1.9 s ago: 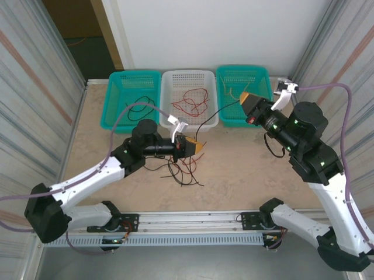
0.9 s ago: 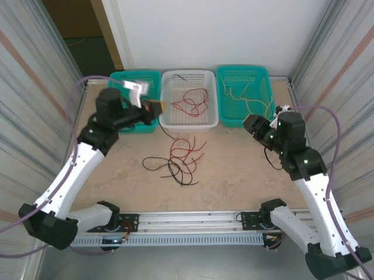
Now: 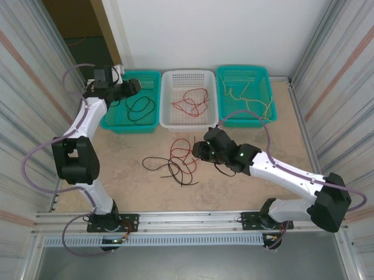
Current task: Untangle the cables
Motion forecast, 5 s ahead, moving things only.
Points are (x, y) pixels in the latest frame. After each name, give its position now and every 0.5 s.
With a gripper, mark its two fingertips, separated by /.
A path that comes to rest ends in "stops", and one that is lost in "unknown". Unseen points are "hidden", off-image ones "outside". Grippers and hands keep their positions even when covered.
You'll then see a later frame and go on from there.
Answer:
red cable: (183, 153) (183, 153) (183, 153) (179, 154) (179, 151) (180, 147) (181, 145) (181, 145) (182, 146) (180, 142) (169, 130)
red cable: (186, 159) (186, 159) (186, 159) (182, 163) (181, 166) (180, 169) (181, 171) (182, 172) stops
robot's left gripper: (130, 89)/(139, 86) (149, 126)/(159, 125) (147, 146)/(157, 146) (152, 148)/(163, 149) (157, 133)/(170, 140) (169, 136)/(177, 145) (177, 143)/(178, 144) (177, 141)/(178, 142) (179, 142)/(179, 142) (177, 138)/(178, 139) (158, 129)/(159, 129)
robot's right gripper: (195, 149)/(203, 151) (198, 148)/(207, 151) (199, 145)/(202, 146) (191, 142)/(192, 142) (193, 115)/(194, 115) (193, 116)/(194, 116) (191, 117)/(192, 117) (204, 130)/(215, 133) (183, 141)/(191, 144) (185, 151)/(185, 151) (193, 149)/(193, 149)

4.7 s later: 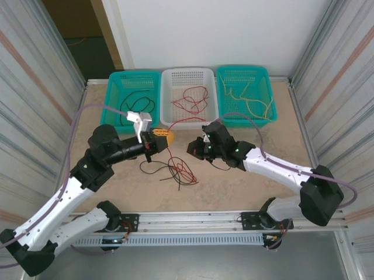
red cable: (178, 140) (165, 125) (159, 105) (155, 97) (158, 95) (164, 91) (176, 100) (181, 113) stops
red cable: (184, 173) (182, 175) (178, 181) stops
robot's left gripper: (174, 135)/(174, 136) (156, 126)/(157, 127) (148, 103)/(149, 104) (150, 101)/(151, 101) (149, 97)/(150, 97) (155, 92)/(155, 92) (171, 77)/(175, 76) (167, 87)/(179, 83) (140, 140)/(150, 138) (142, 150)/(151, 149) (143, 150)/(152, 149)
robot's right gripper: (187, 149)/(187, 149) (193, 141)/(197, 144) (190, 115)/(197, 116) (188, 118)/(194, 118) (188, 121)/(193, 120) (189, 115)/(197, 113) (219, 133)/(229, 133) (220, 143)/(230, 143) (189, 170)/(198, 169) (186, 169)/(191, 168) (187, 169)/(195, 168)

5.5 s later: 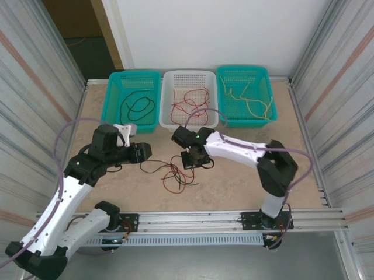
red cable: (177, 178) (182, 152) (186, 139) (186, 139) (188, 137) (187, 138) (185, 138) (192, 136) (201, 131) (202, 125) (195, 121)
robot's left gripper: (144, 150)/(153, 149) (165, 149)/(174, 155) (175, 135)/(187, 145) (161, 144)/(173, 144) (155, 146)/(166, 141) (160, 146)/(166, 137) (166, 137)/(168, 134) (173, 133)/(173, 133) (191, 168)/(191, 168) (148, 169)/(149, 169) (137, 149)/(138, 149)
robot's right gripper: (192, 165)/(193, 165) (193, 143)/(194, 143) (195, 133)/(196, 133) (195, 129)/(196, 129) (201, 127)/(201, 127) (201, 127)/(201, 127) (198, 128)/(198, 128) (203, 120)/(203, 121) (228, 100)/(228, 100) (250, 94)/(250, 94) (244, 100)/(244, 100)

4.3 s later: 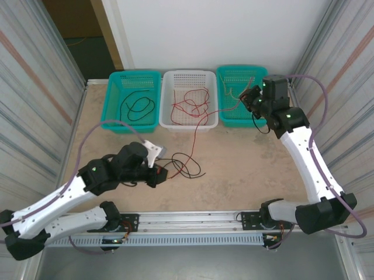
red cable: (206, 125) (196, 125) (193, 114) (166, 99) (167, 68) (178, 60) (189, 84) (190, 98) stops
robot's left gripper: (168, 173)/(169, 174) (131, 159)/(132, 159) (140, 128)/(140, 128) (129, 71)/(130, 71) (145, 13)/(145, 13) outside (185, 77)/(185, 77) (167, 90)/(177, 88) (141, 144)/(149, 142) (138, 158)/(143, 156) (138, 158)/(143, 156)
robot's right gripper: (243, 95)/(243, 96) (249, 99)/(249, 99) (234, 88)/(236, 91) (235, 79)/(244, 88) (237, 115)/(246, 122) (238, 131)/(248, 137) (239, 133)/(248, 139) (234, 137)/(243, 141) (191, 168)/(201, 166) (171, 173)/(180, 171) (173, 177)/(182, 175)

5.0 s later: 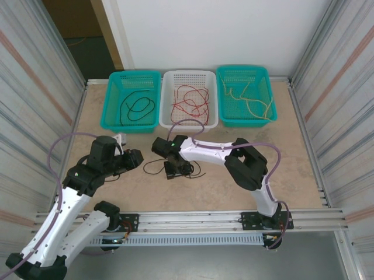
black cable: (165, 166) (165, 166) (165, 166) (165, 165) (165, 160) (162, 156) (157, 142) (155, 144) (153, 146) (152, 143) (152, 138)
black cable: (187, 167) (187, 167) (187, 167) (187, 167) (185, 169) (178, 176) (178, 183) stops
robot's left gripper: (138, 158)/(143, 156) (138, 157)/(144, 155) (143, 158)/(148, 156) (142, 159)/(147, 158) (141, 160)/(146, 159) (144, 153)/(151, 151) (150, 135)/(157, 136) (133, 138)/(147, 141) (136, 140)/(145, 142) (141, 142)/(142, 142) (145, 135)/(146, 135)
robot's right gripper: (173, 177)/(182, 175) (181, 176)/(181, 176) (184, 168)/(192, 166) (177, 160)/(184, 158) (180, 163)/(180, 163) (177, 150)/(177, 150) (175, 143)/(175, 143) (175, 143)/(175, 143) (174, 142)/(174, 142) (174, 138)/(175, 138) (187, 131)/(202, 125)

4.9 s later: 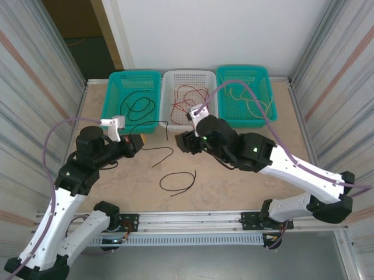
black cable: (152, 139) (153, 133) (154, 126) (155, 121) (152, 118) (138, 110) (141, 108) stops
black cable: (178, 183) (178, 183) (178, 183) (178, 183) (178, 183) (178, 183) (178, 183) (178, 183) (178, 183) (179, 185) (165, 159)
robot's left gripper: (145, 137)/(146, 137) (144, 128)/(144, 128) (145, 124)/(145, 124) (145, 123)/(145, 122) (141, 116)/(142, 115) (127, 102)/(127, 102) (119, 79)/(129, 74) (122, 109)/(131, 106) (135, 149)/(140, 147) (136, 148)/(143, 146) (145, 148)/(154, 150)
robot's right gripper: (179, 134)/(193, 127) (193, 132)/(208, 128) (172, 147)/(188, 139) (169, 140)/(179, 137) (177, 149)/(177, 149) (174, 167)/(185, 157) (196, 160)/(210, 155) (197, 165)/(208, 164) (190, 178)/(197, 177) (194, 178)/(194, 178) (183, 153)/(183, 153)

